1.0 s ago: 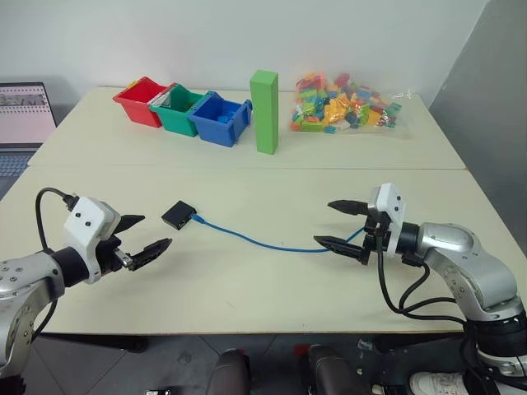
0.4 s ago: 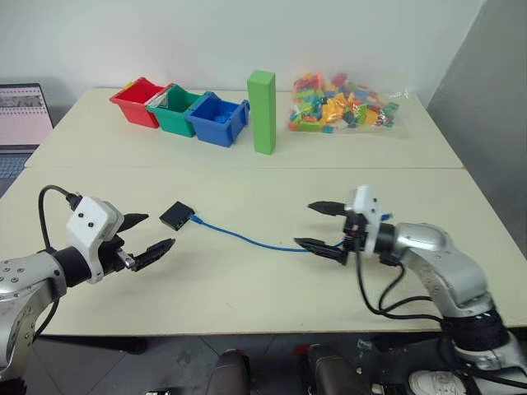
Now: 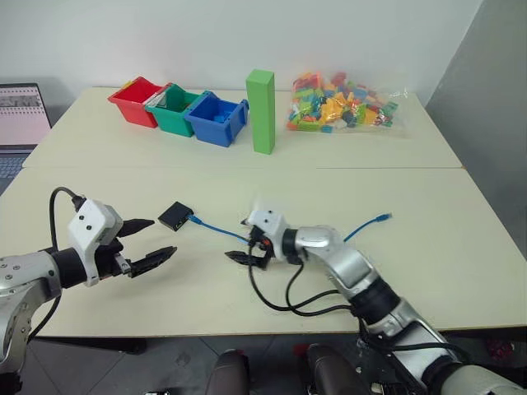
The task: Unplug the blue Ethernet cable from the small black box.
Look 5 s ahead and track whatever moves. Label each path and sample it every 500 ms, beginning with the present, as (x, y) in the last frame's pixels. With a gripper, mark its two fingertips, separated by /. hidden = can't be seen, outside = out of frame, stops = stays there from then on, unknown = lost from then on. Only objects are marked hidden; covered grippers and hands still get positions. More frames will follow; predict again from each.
small black box: (177, 216) (177, 216) (219, 221) (243, 224) (258, 226) (258, 226) (251, 216) (232, 229) (224, 235) (225, 239) (228, 247)
blue Ethernet cable: (291, 239) (291, 239) (333, 235) (353, 241) (368, 245) (364, 244) (361, 236) (347, 233) stops
left gripper: (155, 222)/(177, 248) (160, 222)/(181, 250) (182, 222)/(199, 250) (191, 229)/(207, 257) (200, 237)/(213, 266) (212, 242)/(222, 275) (213, 231)/(225, 249) (225, 229)/(231, 243) (229, 231)/(232, 241) (230, 237)/(233, 246) (234, 246)/(236, 255)
right gripper: (240, 222)/(224, 253) (239, 230)/(233, 242) (290, 230)/(287, 234) (301, 229)/(293, 242) (294, 230)/(283, 246) (274, 225)/(269, 235) (270, 211)/(268, 217) (251, 216)/(251, 225) (243, 217)/(245, 229) (246, 219)/(246, 236) (254, 227)/(249, 253)

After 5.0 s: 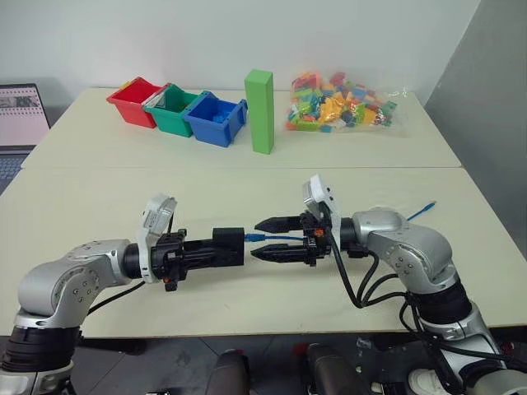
small black box: (228, 247) (226, 249) (226, 251) (227, 253) (228, 255) (229, 256) (230, 257) (227, 259) (213, 240) (219, 217) (211, 175)
blue Ethernet cable: (343, 232) (342, 235) (342, 235) (343, 236) (344, 237) (344, 238) (346, 238) (354, 236) (381, 214) (416, 221) (423, 225)
left gripper: (234, 246)/(236, 255) (232, 249)/(234, 258) (231, 251)/(233, 259) (232, 253)/(234, 261) (233, 254)/(235, 263) (234, 255)/(236, 264) (235, 257)/(236, 266) (232, 259)/(234, 267) (219, 239)/(222, 247) (222, 215)/(226, 222) (211, 174)/(217, 181)
right gripper: (254, 227)/(249, 253) (250, 229)/(245, 248) (249, 236)/(245, 249) (248, 238)/(245, 251) (248, 239)/(245, 254) (247, 241)/(245, 255) (248, 245)/(246, 252) (263, 247)/(261, 253) (285, 190)/(284, 194) (316, 172)/(315, 177) (293, 165)/(279, 184)

